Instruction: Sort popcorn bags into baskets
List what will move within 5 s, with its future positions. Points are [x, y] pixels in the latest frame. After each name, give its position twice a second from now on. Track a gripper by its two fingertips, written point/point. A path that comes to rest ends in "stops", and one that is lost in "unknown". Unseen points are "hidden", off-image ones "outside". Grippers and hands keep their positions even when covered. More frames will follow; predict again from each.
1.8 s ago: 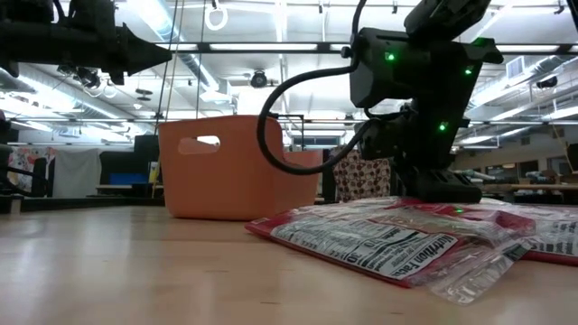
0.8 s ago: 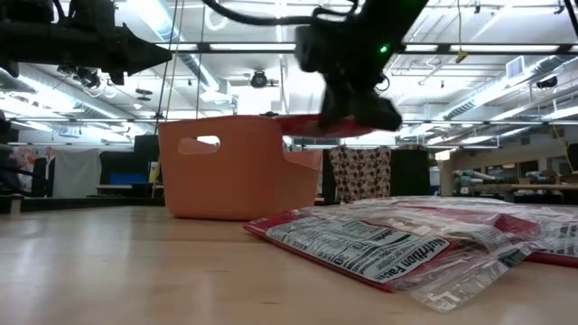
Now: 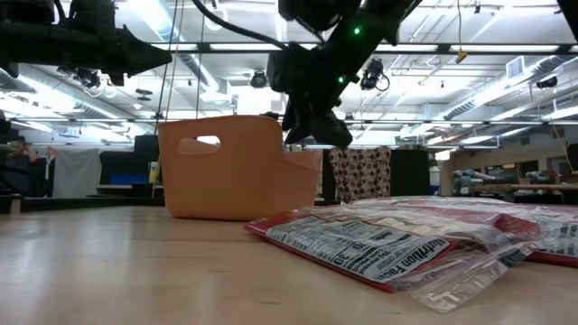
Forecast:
red popcorn bag: [435, 208] [435, 208] [450, 208] [459, 209] [473, 211] [467, 208] [425, 182] [358, 132] [277, 98] [238, 116] hidden
red popcorn bag: [388, 247] [388, 247] [388, 249] [388, 250] [383, 254] [359, 260] [354, 261] stops
red popcorn bag: [519, 232] [519, 232] [523, 234] [526, 235] [528, 238] [504, 238] [499, 239] stops
robot's right gripper: [288, 140]/[285, 129] [354, 179]/[351, 180] [424, 198]/[419, 206] [437, 184]/[433, 191] [485, 205]/[481, 220] [462, 219]/[462, 223] [449, 181]/[449, 181] [369, 100]/[369, 100] [294, 71]/[294, 70] [254, 120]/[254, 118] [303, 136]/[301, 129]

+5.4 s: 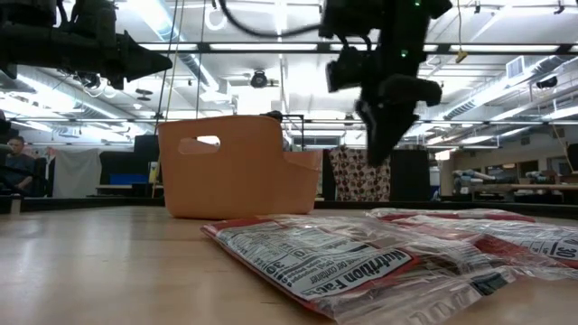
red popcorn bag: [451, 216] [451, 216] [451, 216] [449, 215] [433, 197] [394, 152] [351, 124] [310, 113] [270, 102] [263, 128] [256, 136]
robot's right gripper: [375, 166]/[372, 165] [428, 190]/[420, 181] [453, 224]/[441, 209] [451, 223]/[449, 220] [437, 188]/[437, 188] [386, 119]/[386, 119] [342, 63]/[342, 63] [285, 53]/[285, 53] [275, 74]/[275, 74] [262, 99]/[262, 99] [251, 121]/[251, 119]

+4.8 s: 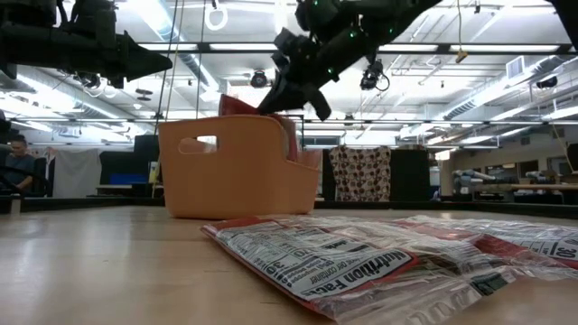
red popcorn bag: [354, 261] [354, 261] [354, 261] [354, 261] [354, 261] [358, 258] [398, 234] [424, 218] [418, 217] [397, 217] [376, 216]
red popcorn bag: [499, 240] [499, 240] [499, 240] [499, 240] [499, 240] [499, 240] [536, 238] [562, 236] [550, 233] [520, 227] [490, 221]
robot's right gripper: [257, 110]/[257, 110] [253, 116]/[254, 111] [262, 118]/[261, 118] [278, 95]/[276, 97] [288, 53]/[281, 60] [348, 203]/[341, 204] [397, 232]/[394, 231] [422, 176]/[421, 176] [448, 173]/[447, 173] [565, 235]/[563, 234] [419, 184]/[419, 184]

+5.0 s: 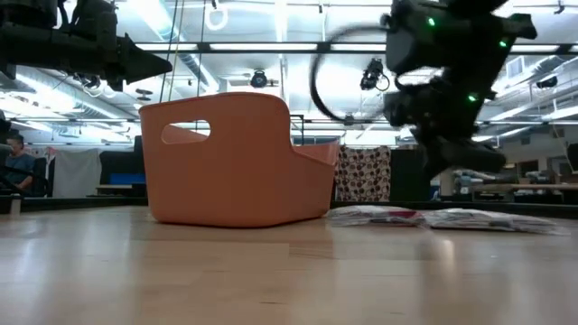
red popcorn bag: [376, 216] [376, 216] [376, 216] [372, 216] [367, 216] [362, 215] [357, 215] stops
red popcorn bag: [490, 221] [490, 221] [490, 221] [486, 221] [479, 220] [471, 219] [463, 218] [461, 218] stops
robot's right gripper: [419, 184]/[419, 184] [458, 197]/[454, 192] [482, 189]/[478, 182] [502, 216]/[507, 220] [481, 220]/[489, 225] [484, 219]/[484, 219] [451, 184]/[451, 185] [454, 209]/[447, 203] [443, 191]/[434, 184] [456, 204]/[437, 192] [434, 205]/[418, 193]

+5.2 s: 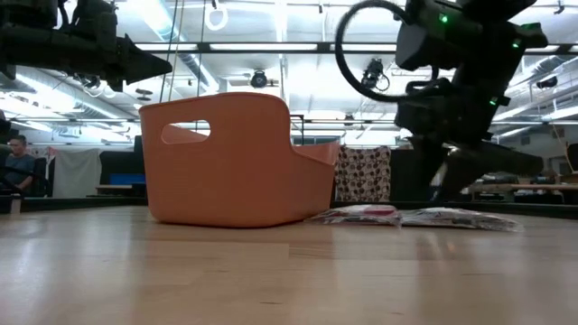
red popcorn bag: [458, 218] [449, 222] [453, 223] [461, 222] [451, 193] [390, 103] [278, 41] [247, 50] [236, 75] [226, 101] [228, 152]
robot's right gripper: [435, 206]/[418, 194] [426, 191]/[414, 184] [451, 216]/[428, 205] [460, 237]/[450, 229] [442, 188]/[441, 188] [360, 26]/[360, 26] outside [228, 3]/[228, 3] outside [249, 63]/[249, 63] [267, 91]/[269, 91]

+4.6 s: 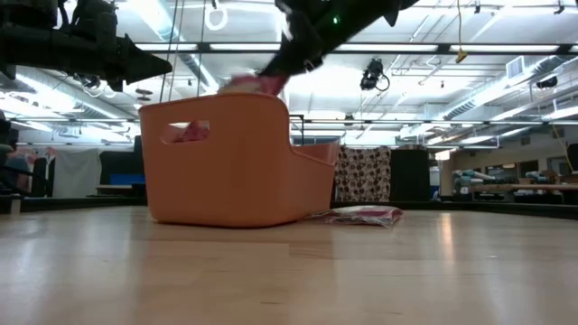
orange plastic basket: [237, 162] [237, 162] [237, 162] [237, 162] [237, 162] [234, 162] [217, 162] stops
red popcorn bag: [357, 215] [357, 215] [357, 215] [357, 215] [357, 215] [348, 215] [327, 207] [315, 172] [305, 211] [303, 222] [299, 222]
red popcorn bag: [228, 117] [228, 161] [228, 161] [228, 161] [228, 161] [226, 161] [208, 162] stops
robot's right gripper: [259, 79]/[259, 79] [272, 96]/[275, 95] [324, 125]/[322, 123] [416, 184]/[404, 176] [401, 207]/[387, 195] [389, 218]/[381, 209] [365, 196]/[365, 195] [326, 102]/[326, 102] [304, 60]/[304, 61] [377, 163]/[362, 156] [380, 206]/[360, 190]

